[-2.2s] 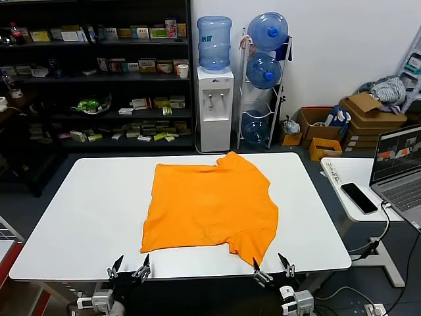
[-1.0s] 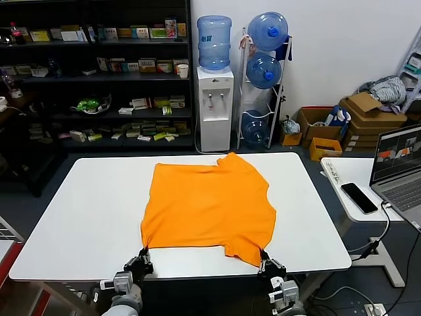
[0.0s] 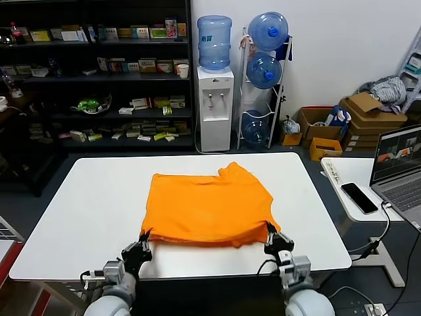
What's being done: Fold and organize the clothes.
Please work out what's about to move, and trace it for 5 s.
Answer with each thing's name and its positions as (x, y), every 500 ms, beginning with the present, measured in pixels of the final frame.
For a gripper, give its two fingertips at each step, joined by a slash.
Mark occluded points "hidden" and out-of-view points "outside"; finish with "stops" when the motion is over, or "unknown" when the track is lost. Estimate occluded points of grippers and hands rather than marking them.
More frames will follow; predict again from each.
orange T-shirt: (209, 208) (209, 203) (209, 203) (209, 203) (209, 203) (208, 206) (209, 223) (209, 231) stops
robot's left gripper: (147, 229)/(149, 229) (150, 206)/(153, 206) (130, 214)/(148, 215) (134, 226)/(157, 226) (144, 224)/(157, 224) (144, 225)/(145, 225) (138, 241)/(140, 241) (129, 242)/(141, 242) (129, 195)/(151, 195) (130, 194)/(151, 193) (139, 198)/(152, 198)
robot's right gripper: (268, 214)/(266, 214) (262, 199)/(255, 200) (282, 212)/(261, 215) (281, 225)/(259, 228) (277, 230)/(267, 231) (279, 232)/(277, 232) (288, 254)/(286, 254) (290, 229)/(276, 231) (268, 180)/(248, 181) (253, 186)/(235, 187) (245, 190)/(236, 191)

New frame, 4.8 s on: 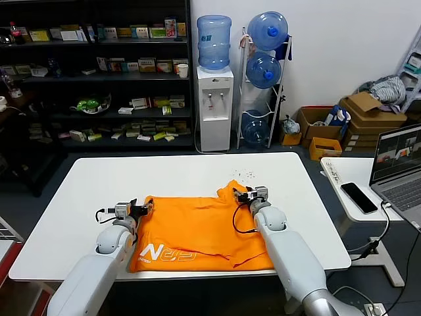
orange T-shirt: (209, 232) (209, 232) (208, 232) (207, 239) (208, 247) (208, 247) (206, 247) (189, 246) (161, 244) (148, 242) (160, 242)
robot's left gripper: (135, 197)/(153, 197) (144, 198)/(149, 198) (146, 189)/(147, 189) (142, 206)/(143, 206) (138, 231)/(146, 231) (128, 241)/(150, 242) (133, 246)/(148, 246) (132, 242)/(134, 242) (85, 225)/(87, 225) (99, 222)/(101, 222) (160, 229)/(162, 229)
robot's right gripper: (248, 189)/(235, 190) (242, 190)/(240, 190) (247, 186)/(245, 186) (264, 213)/(263, 213) (276, 233)/(267, 235) (292, 234)/(268, 238) (295, 234)/(270, 237) (295, 233)/(270, 236) (291, 230)/(266, 232) stops

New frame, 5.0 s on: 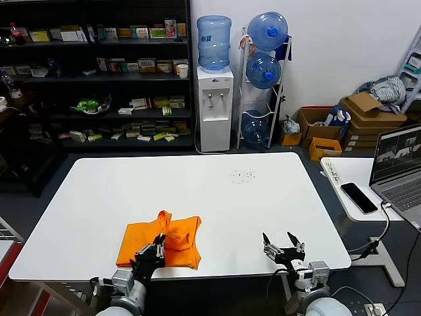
orange T-shirt: (160, 242) (162, 243) (162, 243) (162, 243) (162, 243) (163, 242) (130, 237) (82, 232) (106, 232) (164, 233) (170, 235)
robot's left gripper: (160, 229)/(162, 229) (171, 228)/(179, 229) (118, 232)/(140, 232) (111, 239)/(133, 237) (125, 237)/(139, 237) (133, 235)/(135, 235) (118, 220)/(120, 220) (50, 211)/(52, 211) (118, 216)/(119, 216) (194, 218)/(196, 217) (170, 206)/(186, 204)
robot's right gripper: (290, 233)/(265, 233) (288, 230)/(263, 230) (279, 228)/(255, 229) (280, 229)/(256, 230) (282, 229)/(258, 230) (282, 228)/(258, 228) (280, 223)/(256, 223) (279, 218)/(256, 218) (284, 218)/(260, 217) (286, 217)/(262, 215) (290, 214)/(266, 215)

